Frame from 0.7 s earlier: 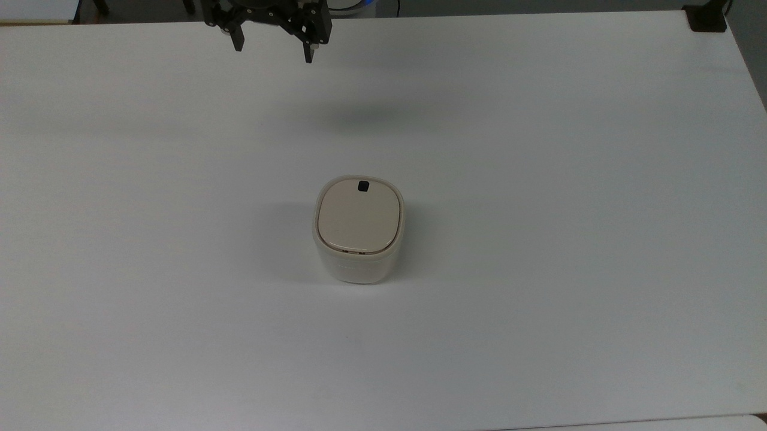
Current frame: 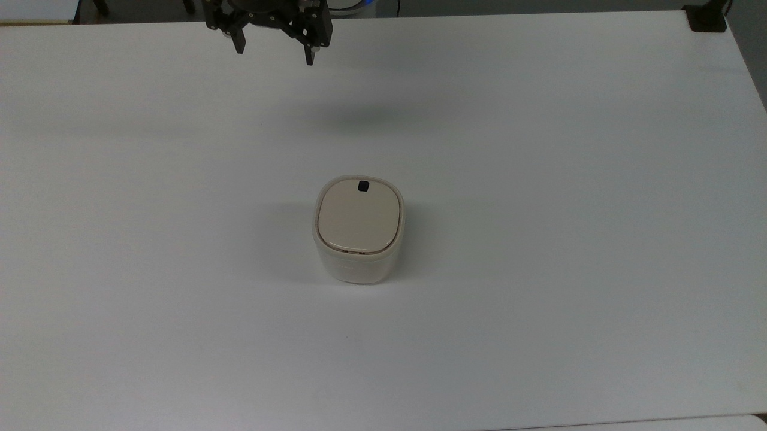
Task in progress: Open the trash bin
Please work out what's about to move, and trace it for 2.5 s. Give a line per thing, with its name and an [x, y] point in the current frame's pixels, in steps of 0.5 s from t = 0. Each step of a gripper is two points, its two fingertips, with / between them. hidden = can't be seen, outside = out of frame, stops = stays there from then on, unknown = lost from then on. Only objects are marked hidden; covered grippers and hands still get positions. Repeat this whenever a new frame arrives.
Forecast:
robot gripper: [240, 53]/[309, 65] [278, 100]/[316, 105] [337, 165]/[343, 165] [368, 202]/[373, 202] [361, 184]/[367, 184] [311, 107]/[351, 111]

